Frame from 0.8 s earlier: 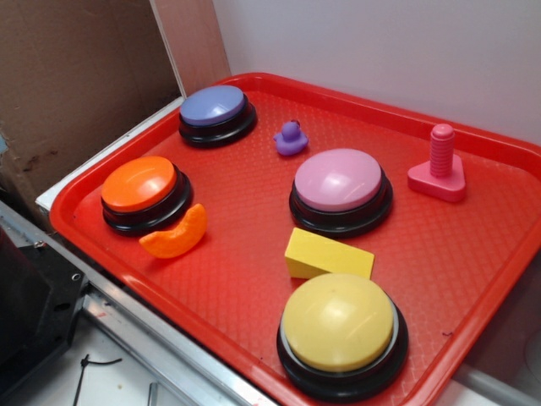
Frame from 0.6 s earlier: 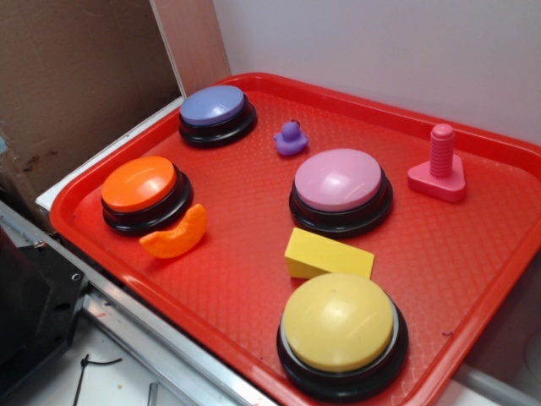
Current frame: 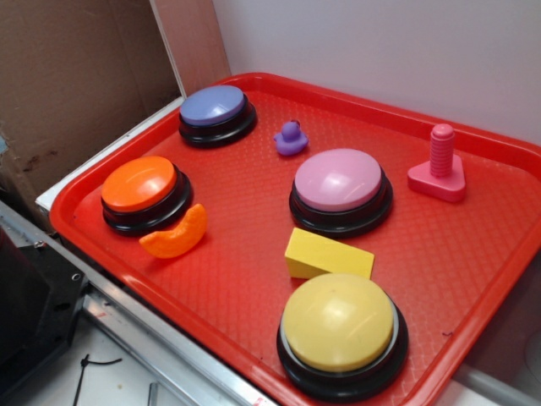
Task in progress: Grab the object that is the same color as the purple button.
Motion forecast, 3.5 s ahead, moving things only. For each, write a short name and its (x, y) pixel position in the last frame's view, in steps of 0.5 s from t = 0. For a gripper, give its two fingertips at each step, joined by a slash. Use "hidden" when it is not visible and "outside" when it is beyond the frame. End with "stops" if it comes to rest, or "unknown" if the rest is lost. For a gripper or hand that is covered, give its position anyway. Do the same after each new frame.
robot's right gripper: outside outside (240, 65)/(266, 94) (250, 107)/(275, 125) (262, 120)/(278, 135) (267, 119)/(273, 141) (276, 123)/(280, 147) (304, 141)/(304, 167)

